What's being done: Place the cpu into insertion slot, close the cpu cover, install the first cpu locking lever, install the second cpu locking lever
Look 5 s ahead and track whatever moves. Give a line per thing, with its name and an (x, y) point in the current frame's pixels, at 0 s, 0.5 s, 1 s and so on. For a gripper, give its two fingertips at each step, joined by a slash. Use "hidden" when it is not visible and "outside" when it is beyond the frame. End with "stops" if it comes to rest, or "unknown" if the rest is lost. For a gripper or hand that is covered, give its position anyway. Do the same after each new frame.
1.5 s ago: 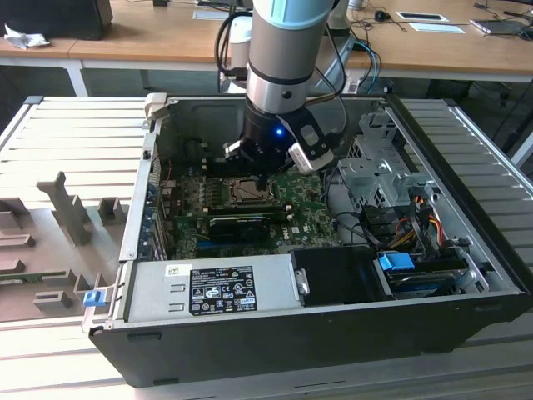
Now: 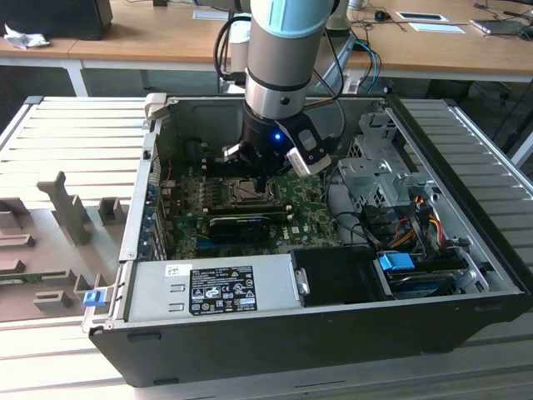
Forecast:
gripper: (264, 197)/(263, 197) (259, 200)/(258, 200) (253, 202)/(253, 202) (244, 208)/(244, 208) (238, 209)/(238, 209) (235, 210)/(235, 210) stops

